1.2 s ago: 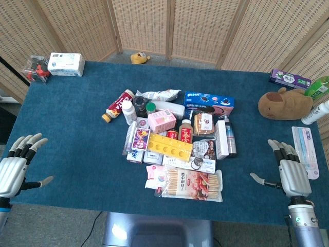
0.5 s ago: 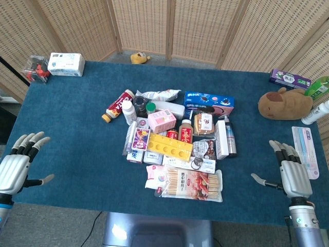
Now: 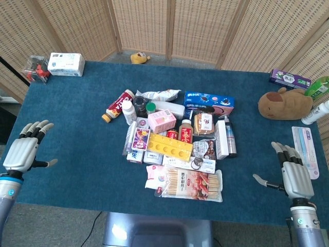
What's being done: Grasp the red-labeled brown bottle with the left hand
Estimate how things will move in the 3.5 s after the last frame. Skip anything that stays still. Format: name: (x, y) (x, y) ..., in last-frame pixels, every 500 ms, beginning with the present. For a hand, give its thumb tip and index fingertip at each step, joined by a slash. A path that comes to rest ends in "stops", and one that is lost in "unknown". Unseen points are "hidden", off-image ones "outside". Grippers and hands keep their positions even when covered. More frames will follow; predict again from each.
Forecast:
red-labeled brown Costa coffee bottle: (119, 105) (119, 105) (119, 105) (119, 105) (118, 104) (115, 101) (111, 97) (99, 86)
left robot hand: (57, 160)/(54, 125) (80, 140)/(76, 106) (105, 127)/(100, 95) (119, 122)/(114, 91) (120, 119)/(115, 94) (113, 112)/(110, 95) (108, 105)/(106, 90) (93, 96)/(90, 77)
right robot hand: (253, 175)/(271, 142) (260, 176)/(281, 145) (271, 179)/(294, 149) (281, 181)/(307, 152) (285, 182)/(313, 154) (286, 182)/(314, 154) (281, 181)/(308, 152) (276, 180)/(300, 152)

